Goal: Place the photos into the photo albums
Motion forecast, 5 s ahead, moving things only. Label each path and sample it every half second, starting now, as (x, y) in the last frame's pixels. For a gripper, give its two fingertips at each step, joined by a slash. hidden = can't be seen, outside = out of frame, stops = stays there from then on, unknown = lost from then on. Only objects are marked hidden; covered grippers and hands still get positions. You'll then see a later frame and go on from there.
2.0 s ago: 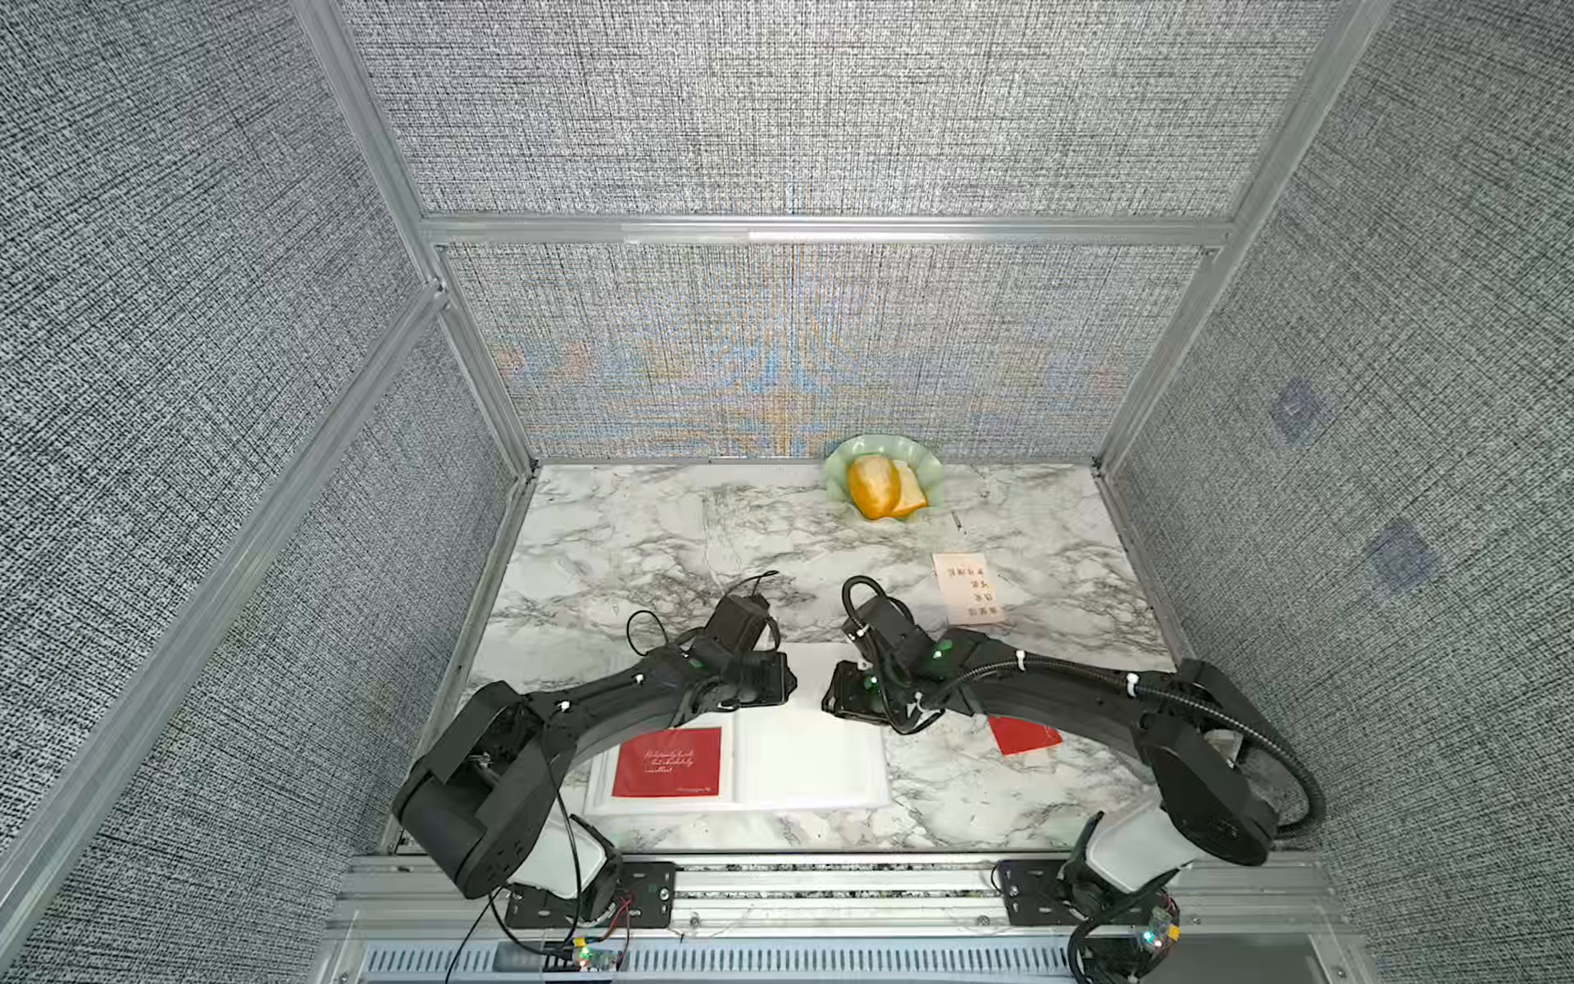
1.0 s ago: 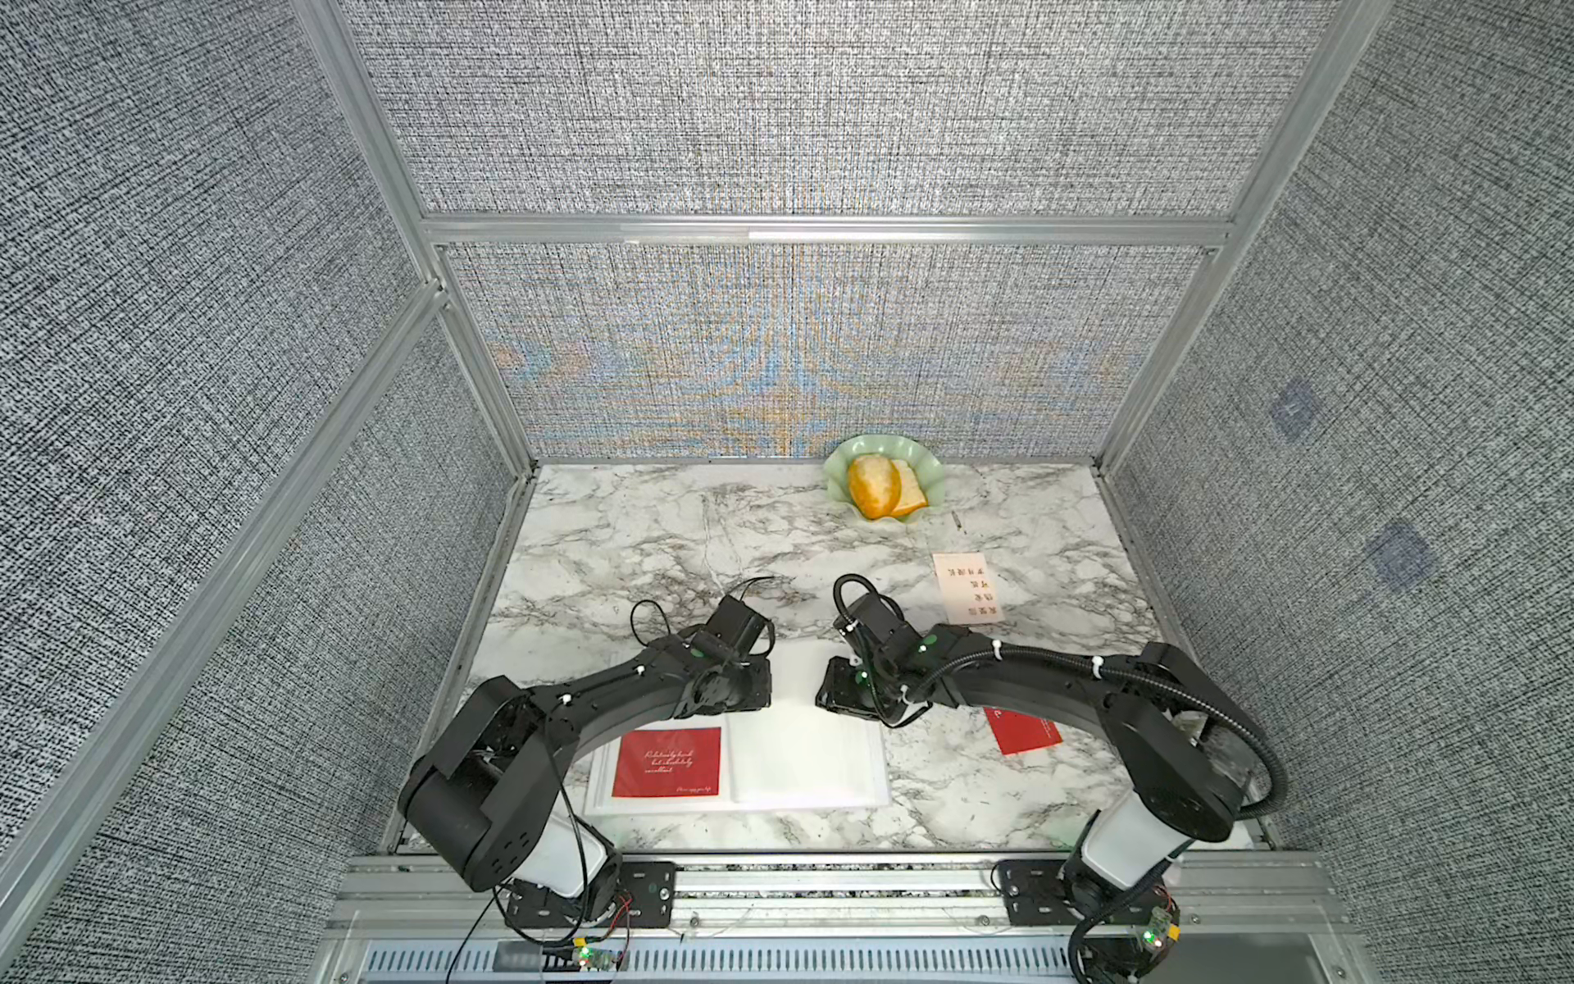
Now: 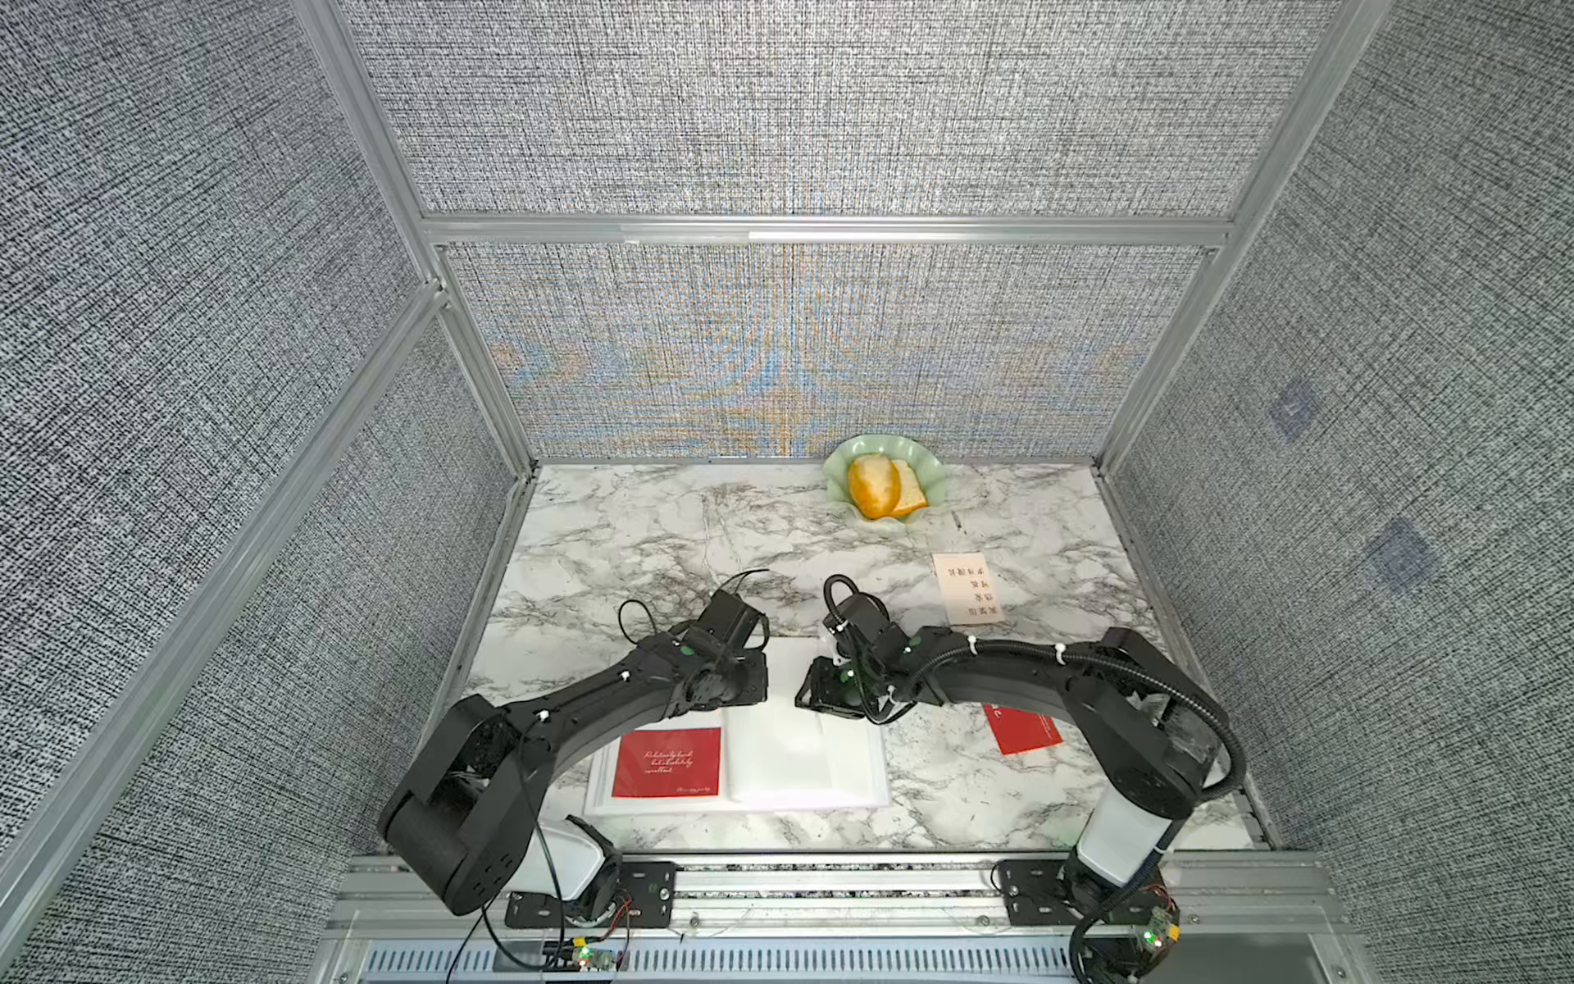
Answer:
robot's left gripper: (749, 684)/(759, 683) (716, 654)/(726, 652) (649, 624)/(660, 621) (608, 591)/(620, 587) (631, 593)/(643, 590) (747, 615)/(760, 613) (872, 646)/(888, 648) (931, 681)/(949, 686) (947, 703)/(965, 709) (943, 703)/(962, 710) (937, 678)/(954, 682)
robot's right gripper: (796, 702)/(815, 706) (760, 695)/(778, 699) (686, 690)/(705, 693) (610, 707)/(629, 708) (691, 685)/(710, 687) (875, 650)/(902, 657) (1009, 667)/(1038, 684) (1033, 686)/(1062, 712) (1035, 694)/(1063, 721) (1019, 691)/(1045, 717) (1006, 702)/(1035, 727)

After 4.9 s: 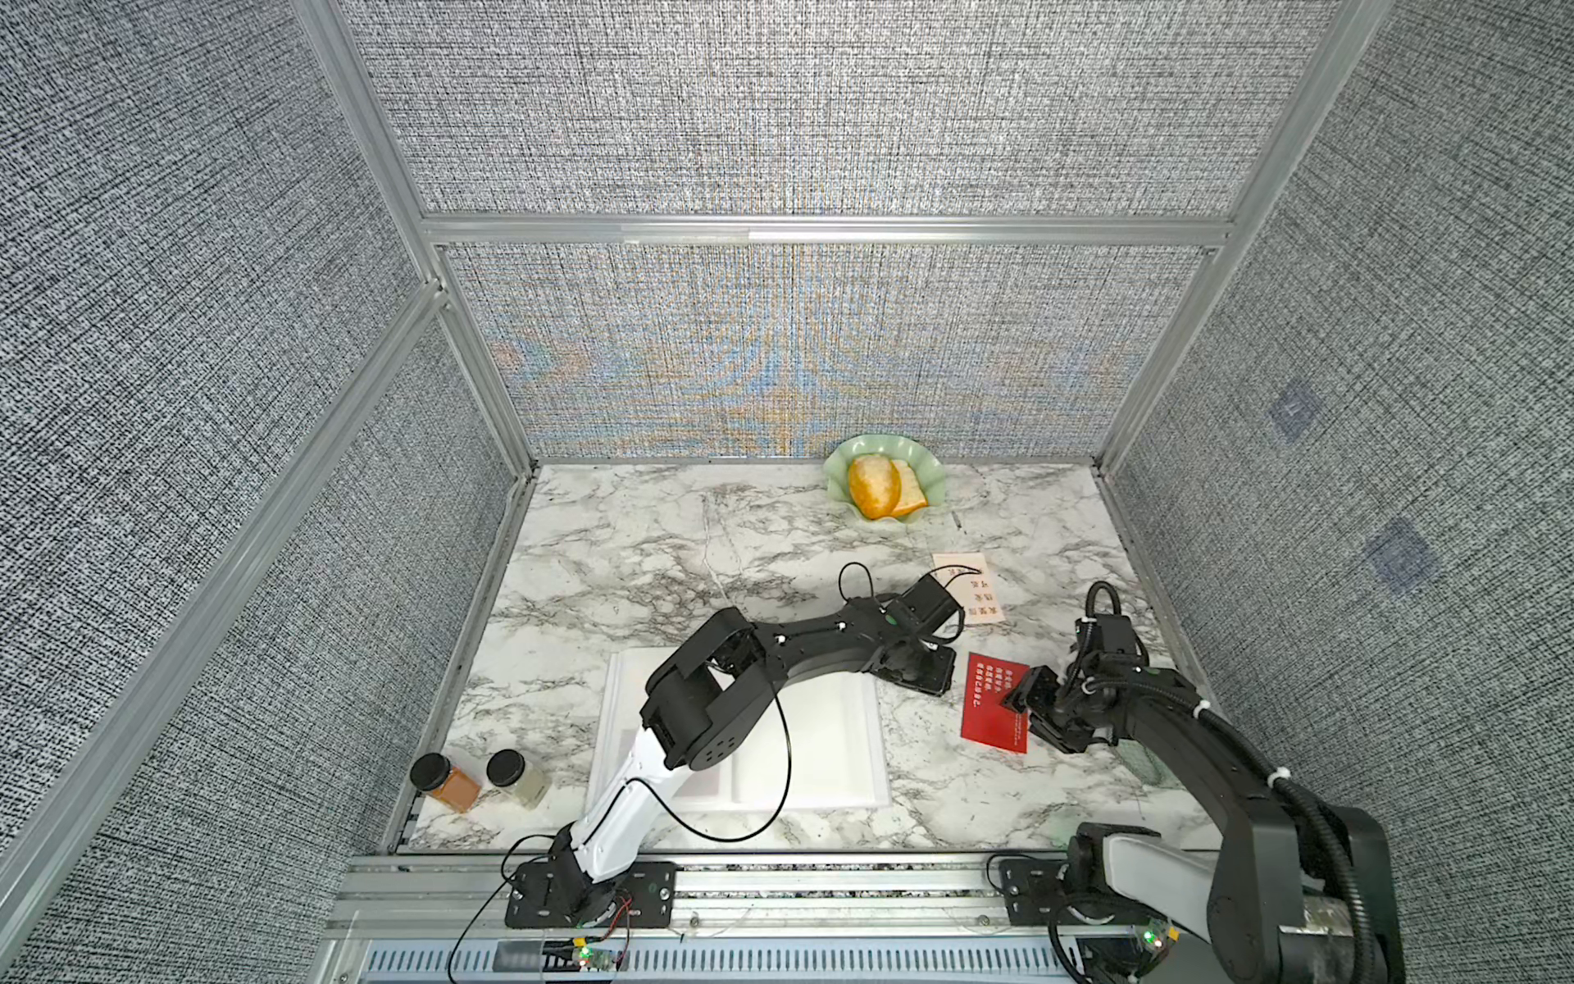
robot's right gripper: (1003, 702)/(1030, 727) (1009, 702)/(1039, 725) (986, 697)/(1016, 716) (976, 689)/(1004, 707) (970, 674)/(995, 692) (976, 700)/(1004, 720) (968, 709)/(994, 729) (970, 687)/(995, 707) (976, 712)/(1003, 733) (968, 710)/(992, 731) (969, 690)/(992, 712)

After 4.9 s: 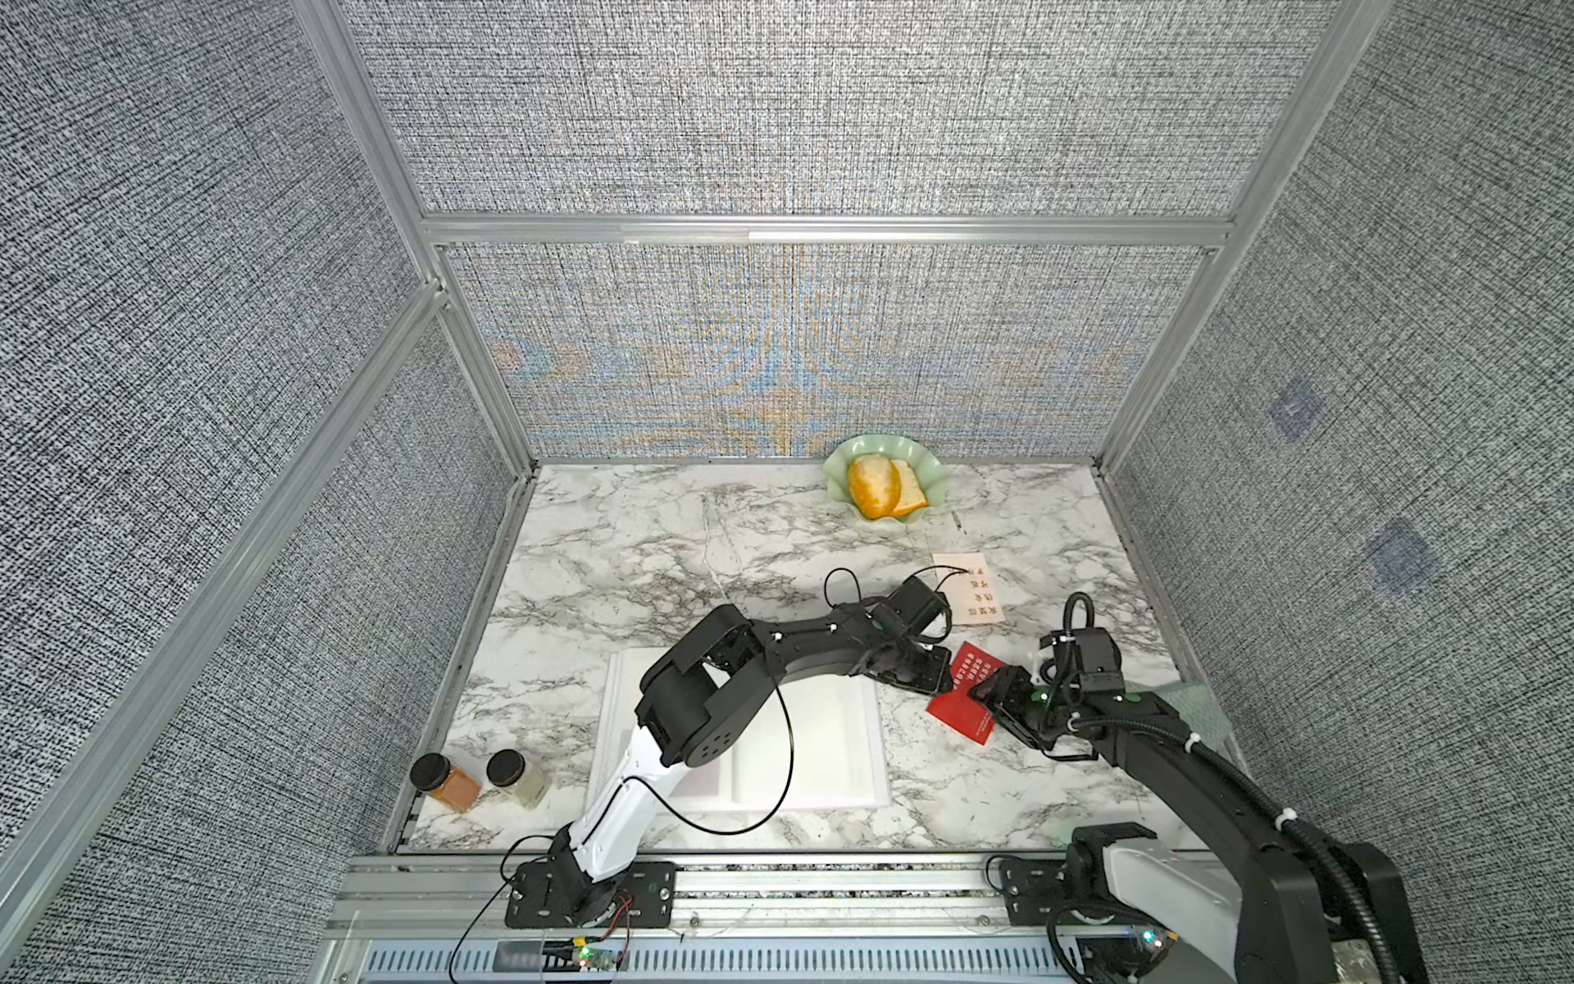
red card with rows of white characters: (971, 694) (969, 696) (966, 696) (964, 696) (962, 692) (959, 685) (954, 678) (950, 672) (948, 656) (920, 637) (887, 635)
robot's left gripper: (939, 687)/(951, 690) (935, 693)/(947, 696) (935, 707)/(947, 710) (936, 708)/(947, 710) (935, 708)/(947, 710) (929, 704)/(939, 706) (926, 703)/(935, 705) (919, 702)/(929, 704) (898, 686)/(912, 688) (849, 644)/(868, 643) (837, 628)/(851, 628)
robot's right gripper: (969, 693)/(992, 715) (981, 702)/(1009, 724) (976, 714)/(1007, 733) (963, 709)/(995, 724) (959, 695)/(989, 711) (956, 689)/(983, 706) (962, 690)/(975, 699) (958, 687)/(959, 687) (959, 665)/(960, 665) (939, 655)/(940, 655) (890, 647)/(890, 647)

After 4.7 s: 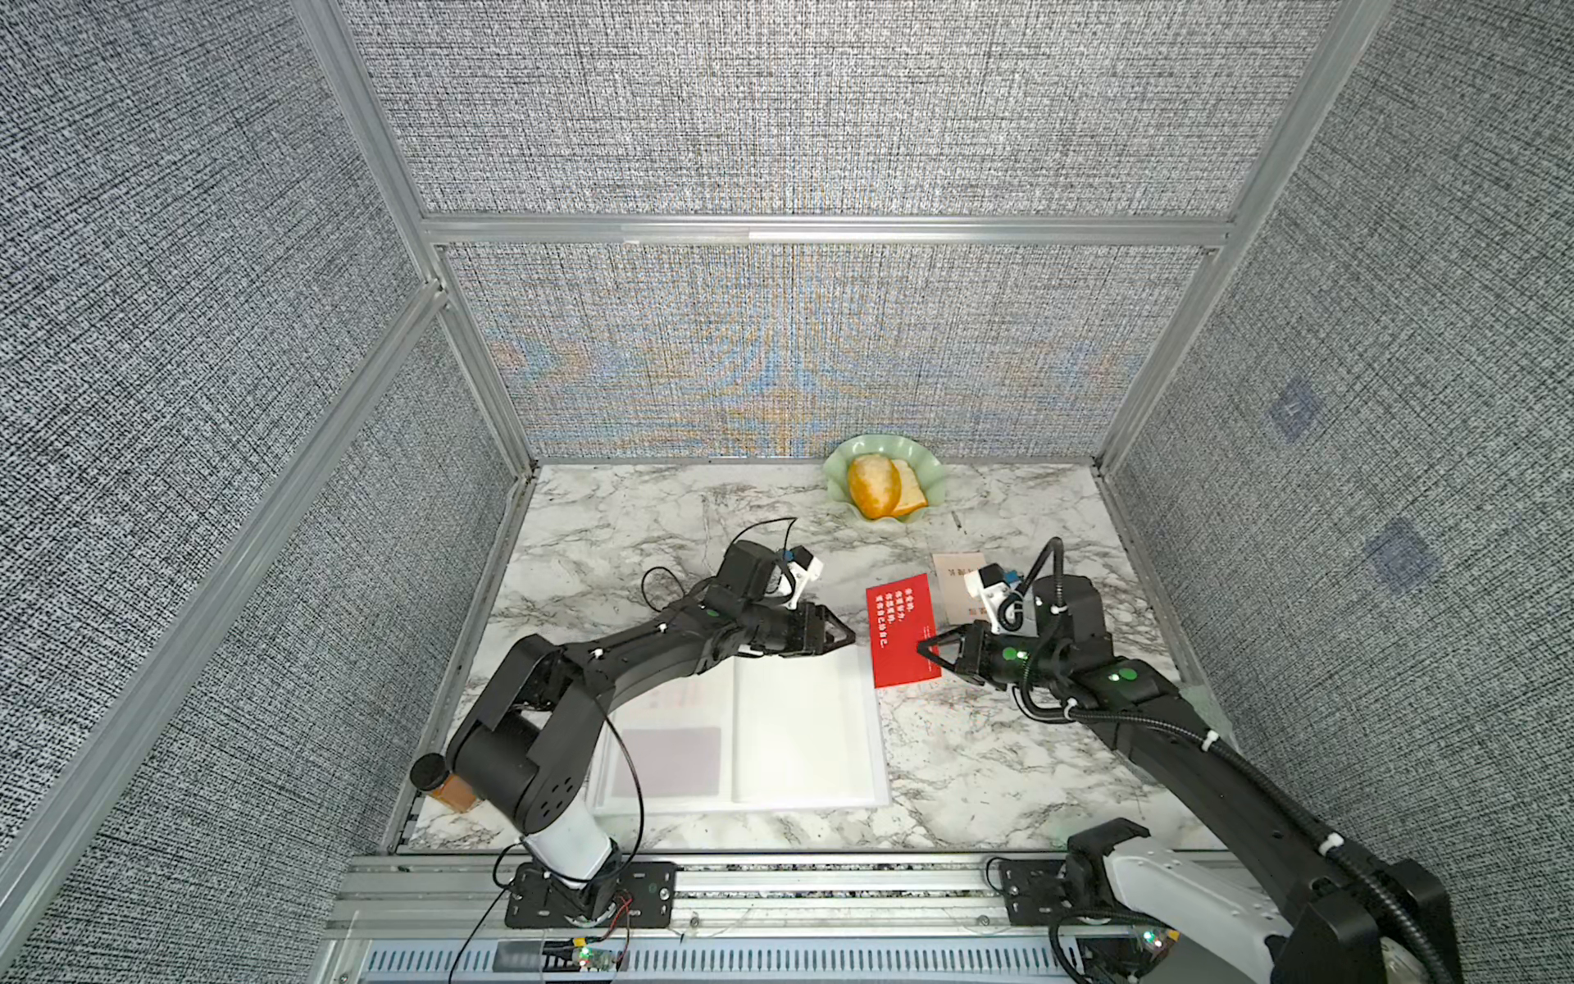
red card with rows of white characters: (903, 630) (877, 638) (852, 646) (849, 648) (827, 642) (785, 626) (764, 611) (757, 614) (755, 615) (755, 617) (761, 636)
robot's left gripper: (835, 640)/(854, 638) (835, 622)/(848, 622) (824, 610)/(832, 609) (828, 608)/(829, 607) (810, 603)/(810, 603) (750, 598)/(750, 598) (725, 590)/(725, 590) (720, 594)/(720, 594) (717, 602)/(717, 602) (697, 616)/(709, 602) (658, 665)/(674, 650)
robot's right gripper: (918, 647)/(919, 648) (875, 646)/(875, 647) (869, 657)/(869, 657) (866, 661)/(866, 661) (866, 653)/(872, 657) (853, 663)/(862, 670) (809, 637)/(819, 646) (776, 628)/(783, 636) (776, 620)/(777, 622) (776, 615)/(776, 616) (787, 633)/(788, 633)

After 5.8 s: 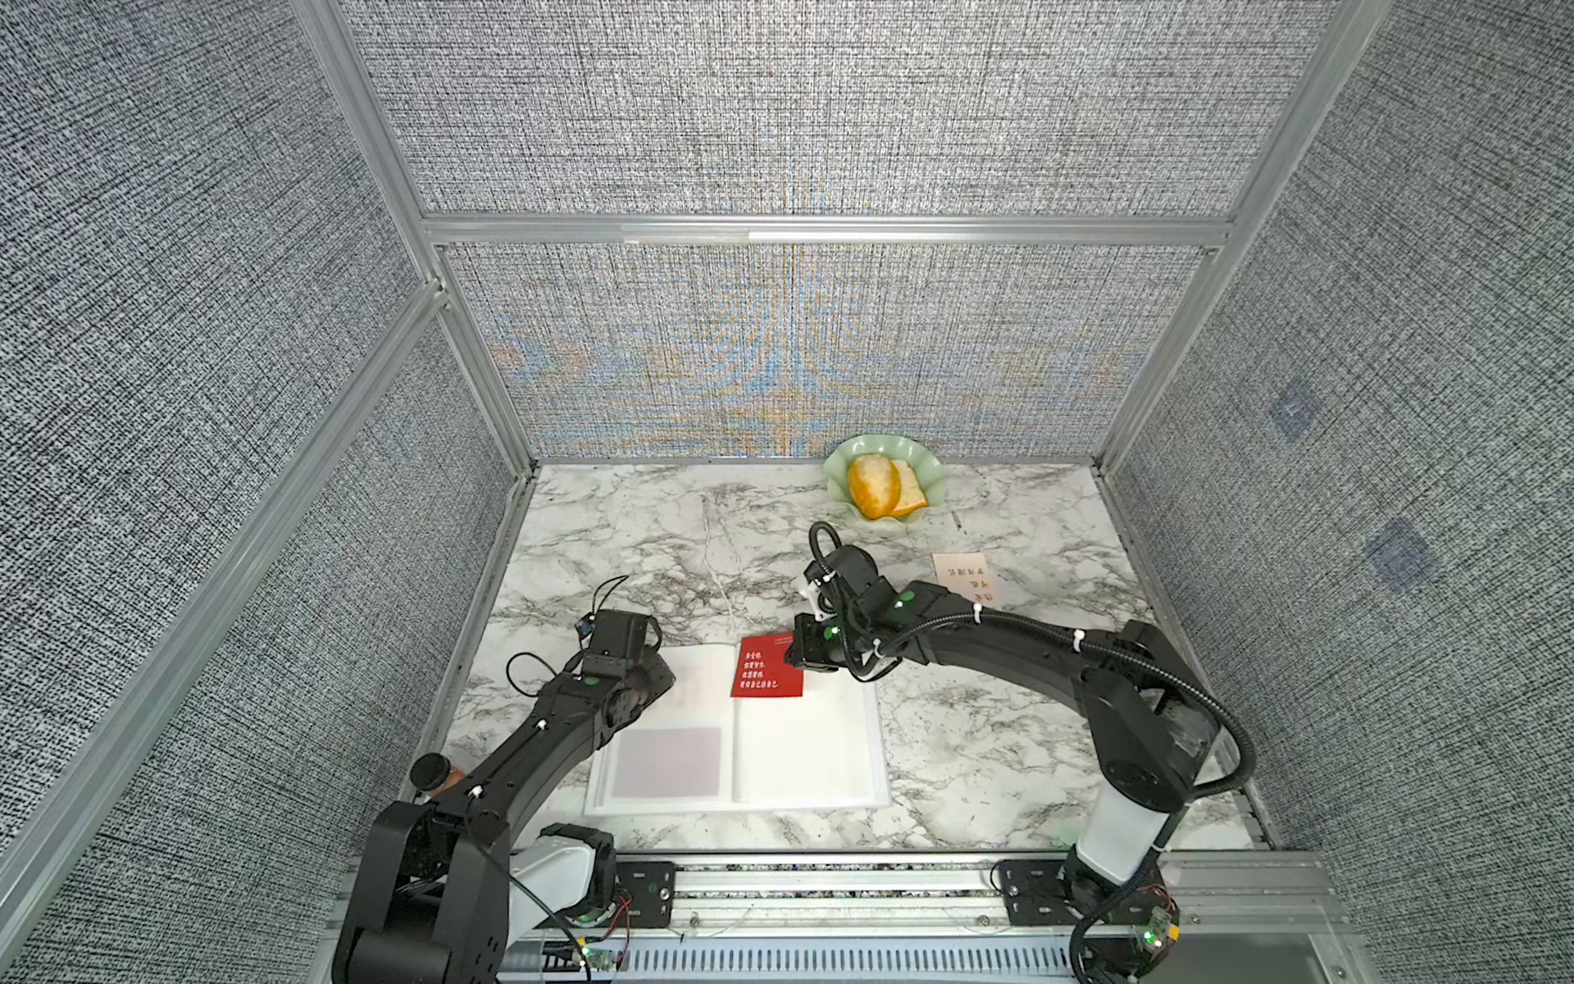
white photo album: (740, 726) (740, 726) (740, 726) (740, 726) (740, 726) (740, 726) (740, 726) (750, 727) (761, 731) (769, 733) (775, 733)
red card with rows of white characters: (770, 664) (760, 669) (753, 684) (723, 684) (719, 684) (717, 684) (716, 684) (720, 682) (713, 687) stops
robot's left gripper: (642, 685)/(660, 671) (631, 695)/(648, 680) (619, 688)/(636, 672) (607, 690)/(624, 674) (600, 700)/(617, 684) (599, 702)/(616, 686) (603, 700)/(621, 684) (620, 685)/(636, 669) (627, 700)/(642, 684) (632, 704)/(647, 688) (634, 689)/(650, 672)
robot's right gripper: (787, 658)/(787, 658) (781, 663)/(782, 663) (777, 678)/(778, 678) (748, 677)/(749, 677) (740, 676)/(752, 676) (746, 680)/(758, 680) (752, 680)/(766, 680) (753, 681)/(770, 681) (743, 681)/(759, 681) (737, 683)/(753, 683) (811, 649)/(826, 652)

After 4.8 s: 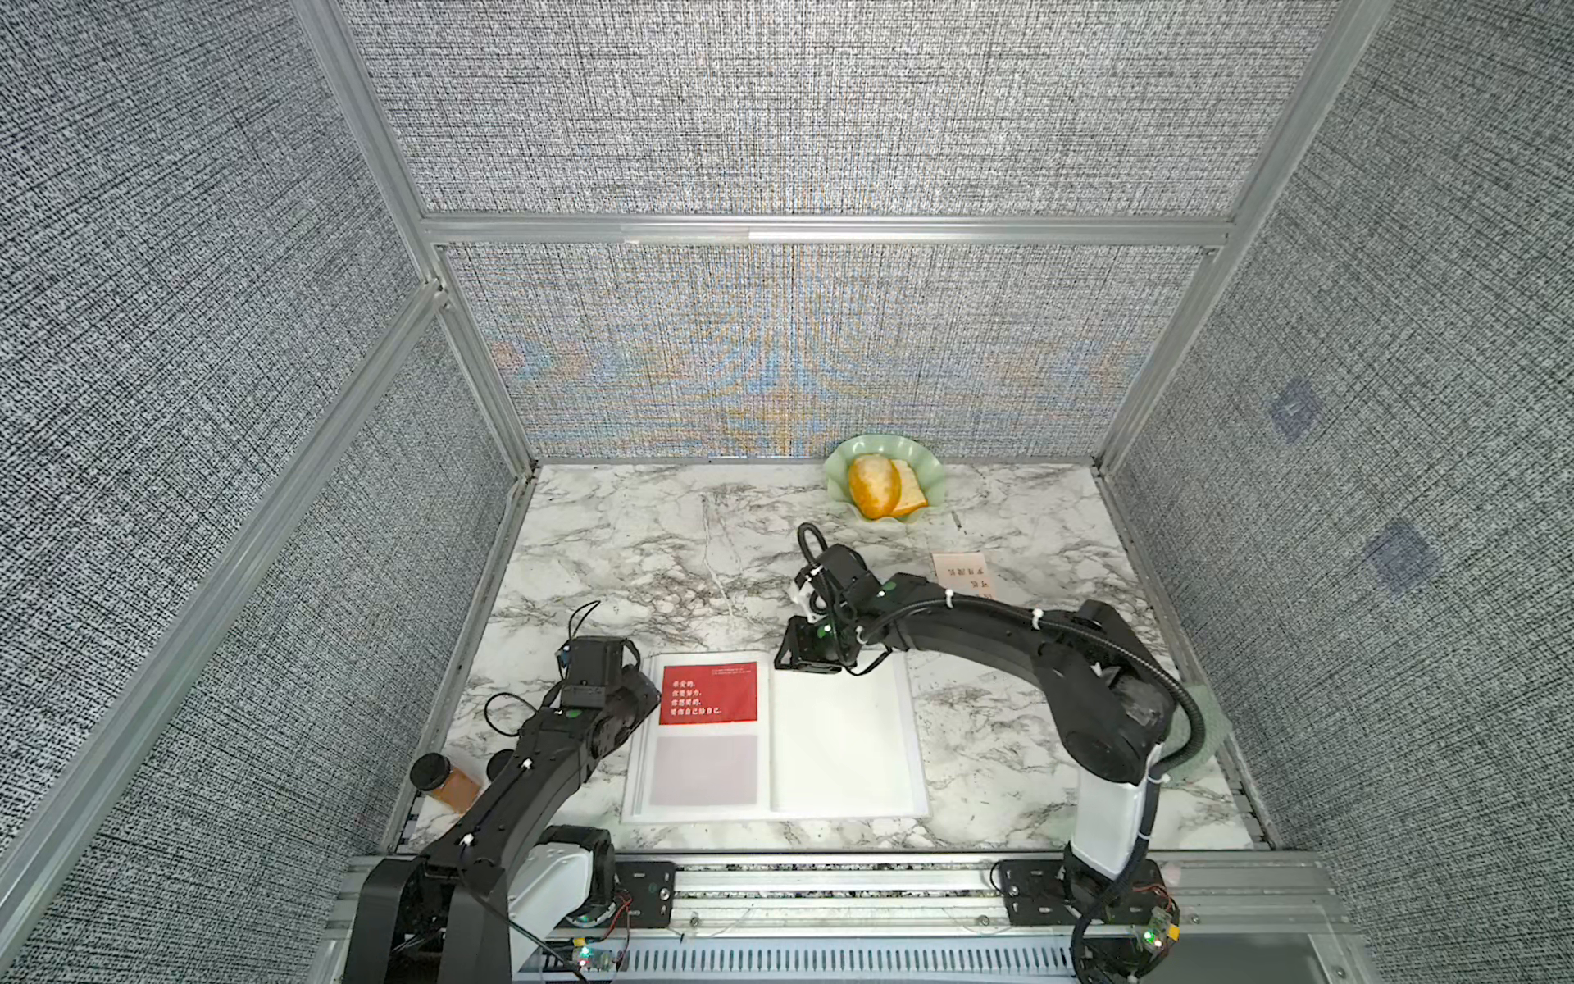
pale pink card with red characters: (969, 588) hidden (969, 588) (969, 588) (969, 588) (957, 594) (936, 603) (926, 614) stops
robot's left gripper: (635, 704)/(650, 688) (653, 648)/(671, 633) (772, 581)/(793, 574) (879, 553)/(899, 551) (892, 573)/(911, 572) (885, 584)/(905, 583) (882, 585)/(899, 583) (878, 583)/(893, 581) (873, 600)/(889, 598) (883, 610)/(898, 608) (886, 609)/(900, 607)
robot's right gripper: (776, 663)/(792, 665) (891, 624)/(910, 630) (974, 597)/(999, 605) (1003, 583)/(1034, 595) (979, 565)/(1010, 576) (957, 577)/(988, 584) (917, 580)/(948, 584) (908, 599)/(939, 605) (940, 611)/(973, 618) (918, 613)/(950, 616) (911, 614)/(943, 618)

